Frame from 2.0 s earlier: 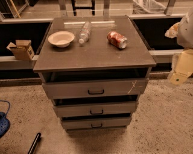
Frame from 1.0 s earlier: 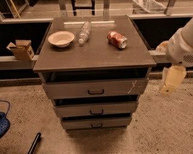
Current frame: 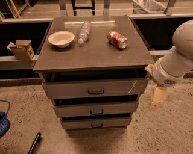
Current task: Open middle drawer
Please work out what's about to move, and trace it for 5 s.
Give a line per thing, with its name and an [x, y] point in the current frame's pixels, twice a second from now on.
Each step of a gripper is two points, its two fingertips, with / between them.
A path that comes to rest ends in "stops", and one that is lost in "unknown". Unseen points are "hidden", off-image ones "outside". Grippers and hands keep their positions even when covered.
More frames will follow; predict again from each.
robot gripper: [145, 69]/[153, 109] [142, 79]/[146, 116] [138, 82]/[140, 117] [132, 85]/[136, 120] [121, 95]/[125, 128] [118, 97]/[123, 128] [115, 100]/[122, 129] [114, 100]/[119, 125] [113, 101]/[115, 118] [112, 103]/[116, 120] [112, 99]/[119, 125]

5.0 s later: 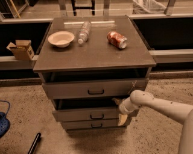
grey drawer with black handle: [96, 110] [96, 110] [96, 110] [96, 113] [97, 118] [97, 121] [97, 122] [97, 122] [97, 122] [98, 123] [98, 126]
robot gripper: [112, 99]/[119, 125] [112, 99]/[119, 126] [111, 104]/[118, 127] [112, 111]/[117, 128] [115, 123]/[118, 131] [112, 117]/[121, 133] [109, 107]/[122, 134] [112, 113]/[118, 127] [115, 124]/[116, 126] [114, 131]/[116, 132] [114, 127]/[117, 138]

